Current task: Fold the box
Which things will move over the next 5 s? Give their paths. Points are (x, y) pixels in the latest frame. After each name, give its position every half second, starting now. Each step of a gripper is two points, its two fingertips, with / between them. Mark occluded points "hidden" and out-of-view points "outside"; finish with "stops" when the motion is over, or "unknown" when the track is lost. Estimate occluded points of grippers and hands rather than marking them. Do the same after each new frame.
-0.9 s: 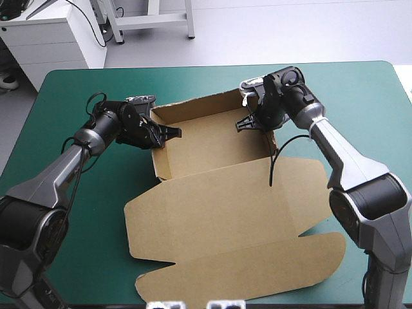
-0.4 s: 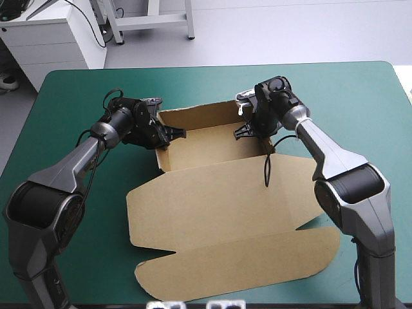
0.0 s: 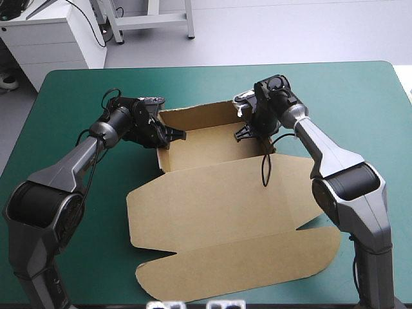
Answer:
brown cardboard box: (227, 206) (229, 204) (230, 203) (230, 203) (230, 203) (230, 203) (247, 200) (320, 172) (349, 172) stops
left gripper: (164, 149)/(169, 147) (151, 149)/(171, 148) (148, 144)/(169, 145) (127, 129)/(144, 142) (105, 115)/(119, 139) (64, 206)/(80, 249) (59, 241)/(76, 288) stops
right gripper: (257, 137)/(264, 135) (251, 136)/(275, 130) (259, 129)/(283, 121) (261, 113)/(290, 102) (264, 97)/(297, 84) (253, 109)/(284, 104) (269, 130)/(275, 128) (362, 125)/(367, 125) (402, 132)/(411, 134) outside outside

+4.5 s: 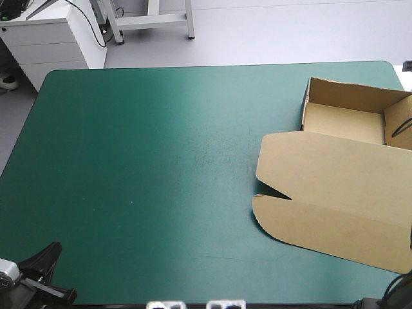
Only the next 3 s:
left gripper: (59, 243)/(75, 290) (59, 244)/(76, 291) (60, 245)/(76, 292) (60, 246)/(76, 292) (65, 248)/(81, 292) stops
right gripper: outside outside outside (358, 302)/(387, 246) (340, 293)/(363, 244) (333, 290)/(354, 243) (333, 290)/(354, 243)

